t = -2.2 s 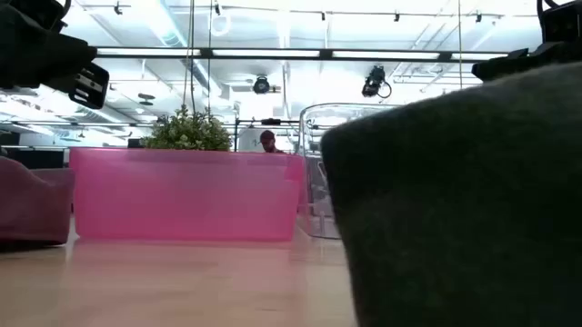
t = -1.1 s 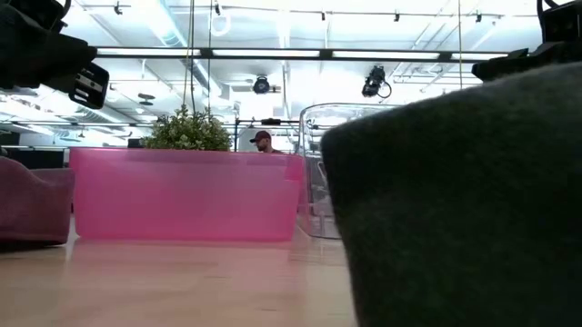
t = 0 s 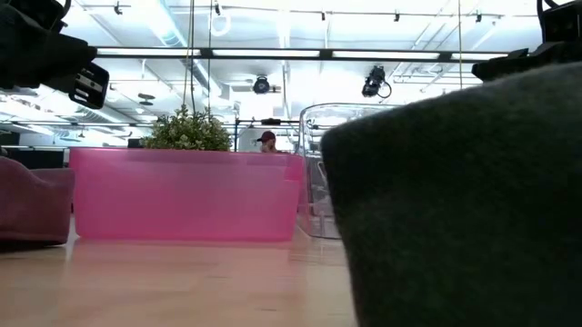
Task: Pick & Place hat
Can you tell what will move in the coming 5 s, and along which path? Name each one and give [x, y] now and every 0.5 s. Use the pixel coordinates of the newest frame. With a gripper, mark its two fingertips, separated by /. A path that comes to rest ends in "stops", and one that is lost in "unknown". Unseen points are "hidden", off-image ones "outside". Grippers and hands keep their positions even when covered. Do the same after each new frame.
robot's right gripper: [478, 69]/[474, 69] [478, 69]/[474, 69] [478, 69]/[474, 69] [478, 69]/[474, 69] [477, 50]/[473, 50] outside outside [455, 33]/[457, 35] [483, 79]/[487, 80] [460, 109]/[464, 109] [463, 143]/[467, 144]

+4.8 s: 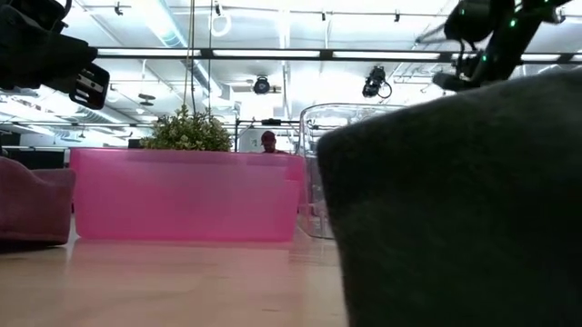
robot's right gripper: [460, 128]/[464, 129] [459, 148]/[463, 149] [449, 156]/[452, 157] [455, 170]/[459, 171] [452, 176]/[470, 178] [449, 187]/[467, 189] [451, 189]/[464, 190] [450, 194]/[461, 195] [450, 192]/[451, 192] [427, 134]/[427, 134] [410, 74]/[410, 74]

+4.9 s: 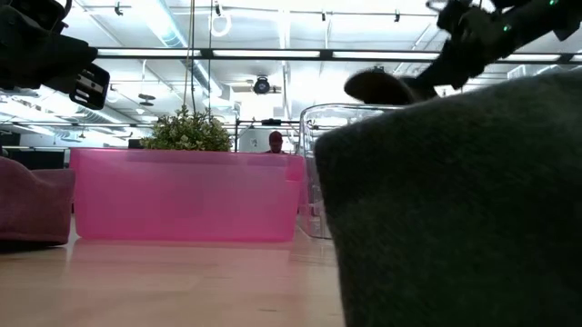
olive gray cap: [393, 104] [393, 91] [377, 104] [376, 143] [375, 182] stops
robot's right gripper: [410, 82]/[410, 82] [412, 64]/[412, 64] [399, 79]/[399, 79] [396, 100]/[396, 100] [392, 97]/[387, 97] [388, 96]/[381, 96] [403, 84]/[396, 85] [432, 7]/[422, 12] outside outside outside

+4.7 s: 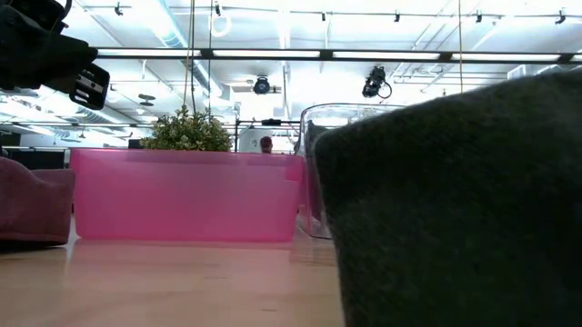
dark gray-green cap: [467, 212] [467, 212] [467, 212] [460, 107] [450, 33] [426, 86] [403, 138] [382, 179] [374, 178] [387, 173] [387, 173]
olive gray cap: [375, 182] [375, 182] [375, 182] [375, 182] [376, 183] [380, 192] [385, 200] [387, 207] [379, 208] [397, 206] [400, 206]
clear plastic bin: [394, 173] [394, 173] [394, 173] [394, 173] [394, 173] [397, 173] [399, 173] [399, 172] [389, 172] [408, 172] [412, 173]
pink plastic bin: [186, 195] [186, 195] [186, 195] [186, 195] [186, 195] [186, 195] [186, 195] [184, 195] [175, 195] stops
robot's right gripper: outside outside outside outside outside [380, 19]/[380, 19] [372, 115]/[372, 115] [368, 172]/[368, 172] [353, 165]/[352, 166] [370, 123]/[361, 130] [416, 124]/[413, 123]

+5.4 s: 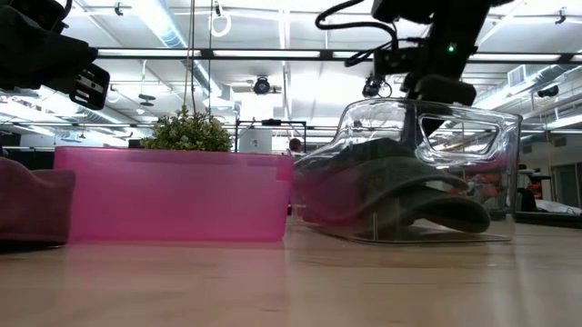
olive gray cap: [400, 206] [388, 207] [386, 208] [391, 208] stops
clear plastic bin: [412, 173] [399, 169] [397, 169] [403, 170] [407, 172] stops
robot's right gripper: [407, 149]/[404, 146] [383, 148]/[380, 146] [387, 192]/[383, 189] [401, 183]/[397, 180] [420, 128]/[416, 129] [446, 93]/[439, 99] outside/[564, 68] outside outside outside outside

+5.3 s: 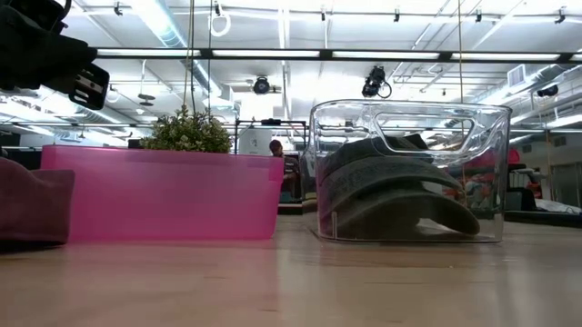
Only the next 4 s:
dark gray-green cap: [384, 173] [353, 174] [350, 177] [366, 181] [382, 184] [388, 178] [400, 180] [424, 183] [421, 181]
olive gray cap: [395, 209] [356, 209] [350, 209] [366, 210] [383, 211] [393, 211] [404, 212] [430, 213] [428, 213]
black sock: hidden [414, 33] [405, 63] [390, 113] [375, 163] [387, 129] [400, 138] [418, 162] [415, 150]
clear plastic bin: [407, 172] [359, 174] [351, 175] [368, 175] [386, 175] [397, 174] [409, 175] [437, 175] [435, 173]
pink plastic bin: [162, 194] [142, 194] [135, 194] stops
robot's right gripper: outside outside [358, 46]/[358, 46] [373, 146]/[373, 146] [380, 160]/[380, 160] [388, 116]/[388, 116] [396, 122]/[396, 122] [412, 181]/[412, 181] [408, 144]/[406, 146]

